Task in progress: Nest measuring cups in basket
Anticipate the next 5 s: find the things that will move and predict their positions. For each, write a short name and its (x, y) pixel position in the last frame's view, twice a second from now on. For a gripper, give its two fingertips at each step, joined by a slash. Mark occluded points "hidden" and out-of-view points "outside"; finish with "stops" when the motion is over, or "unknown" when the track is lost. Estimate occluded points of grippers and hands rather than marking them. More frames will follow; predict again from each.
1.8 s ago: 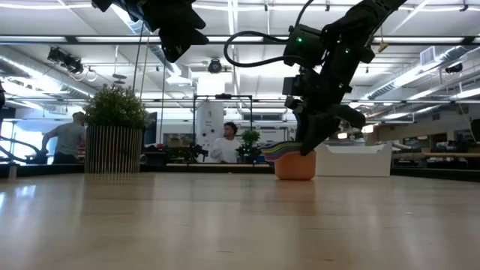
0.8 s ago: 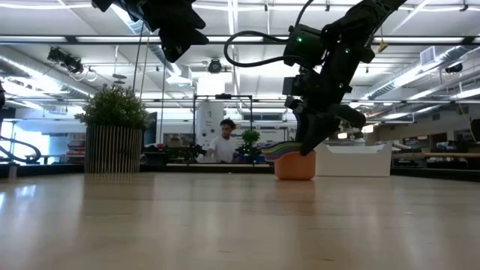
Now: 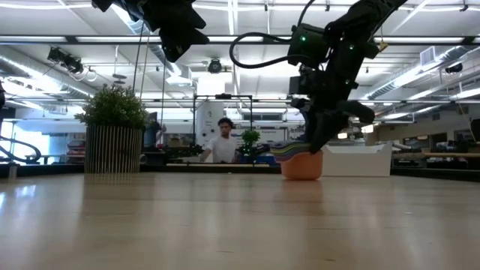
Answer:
robot's right gripper: (311, 152)/(306, 150) (311, 152)/(307, 150) (300, 137)/(295, 136) (296, 126)/(293, 125) (288, 115)/(286, 115) (289, 115)/(290, 116) (306, 120)/(306, 118) (303, 120)/(304, 118) (295, 118)/(297, 116) (300, 141)/(302, 134) (304, 152)/(305, 143)

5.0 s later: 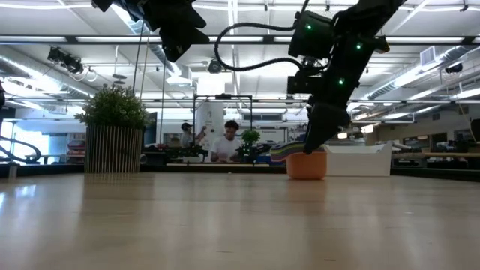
stack of nested colorful measuring cups: (302, 160) (301, 160) (299, 160) (297, 160) (296, 160) (295, 160) (296, 160) (299, 159) (303, 155) (310, 145) (320, 129)
robot's right gripper: (304, 152)/(305, 143) (302, 156)/(305, 147) (297, 164)/(301, 152) (297, 164)/(300, 152) (296, 161)/(298, 153) (292, 157)/(294, 152) (294, 155)/(296, 151) (296, 153)/(298, 149) (299, 149)/(301, 145) (307, 139)/(309, 136) (315, 124)/(316, 121)

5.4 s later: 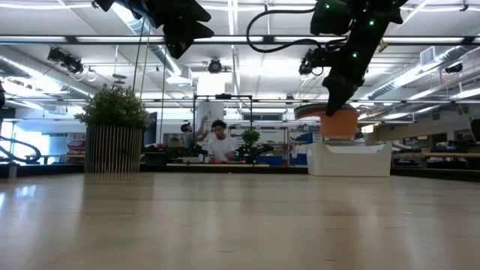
stack of nested colorful measuring cups: (332, 120) (337, 121) (341, 129) (349, 146) (353, 160) stops
robot's left gripper: (213, 34)/(210, 19) (213, 34)/(210, 19) (213, 35)/(210, 20) (213, 35)/(210, 20) (213, 35)/(210, 20) (213, 35)/(210, 20) (213, 35)/(210, 20) (213, 35)/(210, 20) (213, 35)/(210, 20) (213, 35)/(210, 20) (218, 48)/(221, 41)
robot's right gripper: (328, 114)/(330, 111) (333, 115)/(335, 112) (336, 122)/(339, 120) (344, 138)/(346, 136) (349, 151)/(351, 149) (348, 151)/(350, 149) (342, 147)/(345, 142) (347, 126)/(350, 123) (359, 66)/(360, 66) (360, 43)/(360, 44) (359, 27)/(359, 27)

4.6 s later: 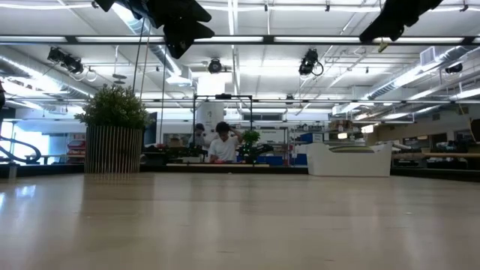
robot's left gripper: (213, 35)/(210, 20) (222, 42)/(225, 35) (221, 35)/(224, 29) (199, 16)/(200, 6) outside outside outside (104, 18)/(90, 7) (111, 43)/(98, 35) (112, 47)/(98, 39) (112, 48)/(98, 40)
robot's right gripper: (359, 39)/(359, 39) (360, 25)/(359, 25) (380, 4)/(380, 4) (422, 0)/(422, 0) outside outside outside outside outside outside (388, 32)/(387, 33)

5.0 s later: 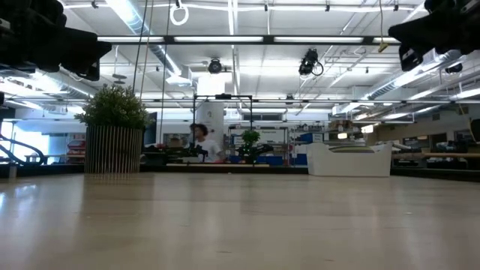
robot's right gripper: (388, 32)/(387, 33) (368, 70)/(367, 70) (364, 79)/(363, 80) stops

